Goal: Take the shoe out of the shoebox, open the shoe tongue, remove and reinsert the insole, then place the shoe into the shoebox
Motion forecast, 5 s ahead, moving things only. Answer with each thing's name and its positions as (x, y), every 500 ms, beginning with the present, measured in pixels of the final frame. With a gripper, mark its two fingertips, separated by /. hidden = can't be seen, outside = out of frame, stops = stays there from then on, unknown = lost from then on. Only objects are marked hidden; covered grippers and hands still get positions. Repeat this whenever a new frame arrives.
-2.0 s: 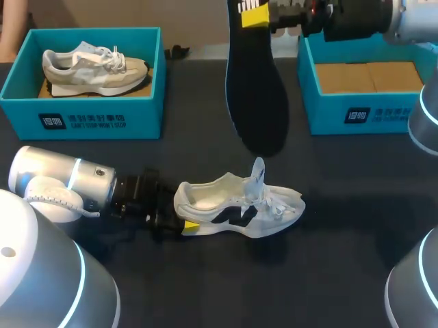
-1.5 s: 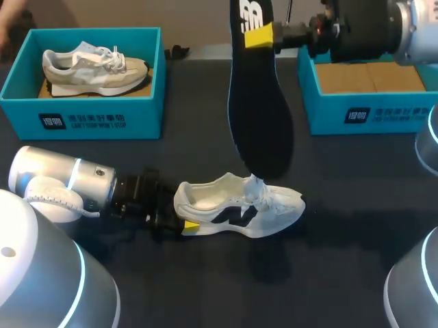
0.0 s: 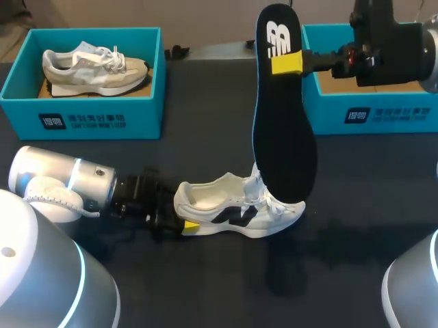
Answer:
robot's left gripper: (199, 201)/(198, 226) (195, 199)/(193, 225) (184, 194)/(183, 218) (179, 192)/(177, 215) (172, 189)/(172, 214) (174, 186)/(173, 213) (177, 186)/(175, 214) (182, 179)/(178, 209) (181, 177)/(178, 207) (189, 169)/(186, 199) (209, 159)/(208, 190)

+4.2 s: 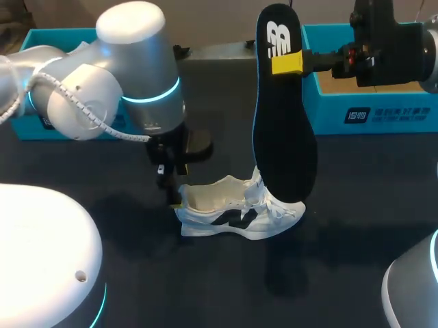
white sneaker with black logo: (240, 208) (240, 208) (240, 208) (240, 208) (240, 208) (238, 209) (237, 203) (239, 189) (234, 188) (232, 192) (237, 202)
robot's left gripper: (182, 176)/(179, 206) (198, 162)/(195, 193) (217, 159)/(216, 190) (226, 171)/(225, 196) (231, 184)/(229, 203) (230, 197)/(230, 198) (224, 187)/(224, 188) (235, 173)/(234, 174) (237, 173)/(236, 174) (238, 178)/(237, 178) (246, 193)/(245, 192)

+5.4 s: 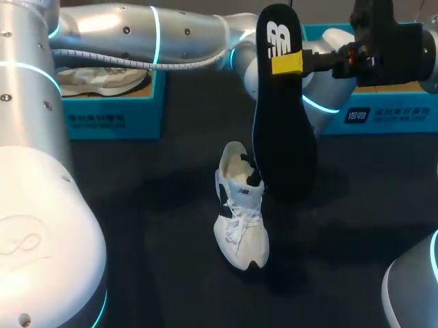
black and blue insole: (284, 109) (284, 109) (284, 109) (284, 109) (296, 104) (322, 99) (335, 99) (330, 90) (318, 80) (313, 79) (307, 79)
robot's left gripper: (249, 197)/(248, 197) (253, 201)/(246, 200) (268, 191)/(238, 188) (276, 156)/(241, 159) (265, 126)/(226, 131) (246, 118)/(206, 126) (250, 111)/(211, 125) (235, 72)/(201, 97) (227, 57)/(203, 91) (213, 41)/(203, 81) (211, 41)/(211, 82)
robot's right gripper: (272, 68)/(272, 69) (272, 68)/(272, 69) (272, 68)/(272, 69) (272, 68)/(272, 69) (286, 50)/(286, 50) (323, 59)/(323, 59) (331, 55)/(331, 56) (328, 46)/(328, 47) (309, 37)/(309, 38) (300, 42)/(300, 43) (299, 42)/(299, 43)

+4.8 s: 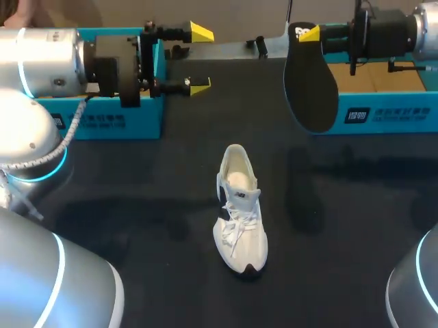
black and blue insole: (310, 80) (302, 79) (279, 83) (261, 88) (253, 90) (253, 89) (246, 91) (230, 97) (216, 100) (216, 99) (217, 97)
robot's left gripper: (213, 40)/(210, 81) (216, 56)/(217, 94) (225, 71)/(229, 105) (241, 70)/(246, 104) (252, 76)/(254, 94) (252, 84)/(252, 89) (251, 87)/(252, 90) (231, 91)/(231, 93) (218, 95)/(218, 98) (216, 96)/(216, 98) (225, 95)/(225, 98)
robot's right gripper: (299, 42)/(299, 43) (295, 42)/(295, 43) (272, 46)/(272, 48) (249, 58)/(249, 59) (239, 57)/(239, 58) (239, 58)/(239, 60) (244, 55)/(245, 73) (274, 62)/(273, 95) (300, 67)/(298, 100) (304, 67)/(301, 101) (304, 67)/(301, 101)

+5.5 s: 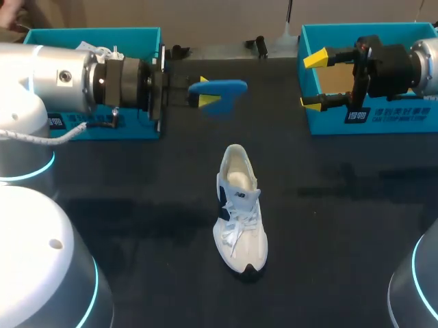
black and blue insole: (218, 96) (216, 91) (214, 90) (214, 104) (217, 126) (219, 128) (221, 124) (222, 123) stops
robot's left gripper: (221, 93)/(220, 96) (219, 92)/(218, 94) (218, 89)/(218, 90) (216, 96)/(216, 96) (219, 114)/(219, 112) (220, 109)/(220, 107) (221, 103)/(221, 101) stops
robot's right gripper: (304, 67)/(301, 101) (304, 67)/(301, 101) (304, 67)/(301, 101) (304, 67)/(301, 101) (304, 67)/(301, 101) (301, 73)/(300, 104) (289, 67)/(296, 96) (267, 61)/(288, 88) (236, 56)/(271, 78) (218, 60)/(261, 76) (202, 66)/(249, 74)

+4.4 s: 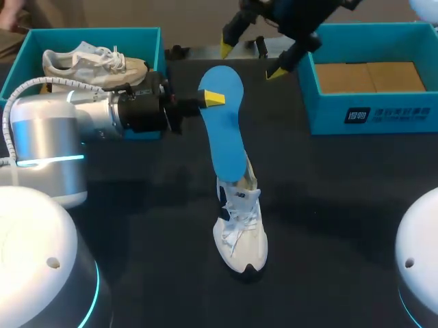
robot's right gripper: (222, 58)/(264, 75) (204, 66)/(250, 75) (200, 69)/(248, 72) (196, 70)/(245, 71) (198, 66)/(247, 68) (213, 59)/(261, 66) (236, 53)/(281, 69) (258, 57)/(295, 79) (272, 65)/(297, 93) (280, 83)/(292, 111) (285, 92)/(286, 121)

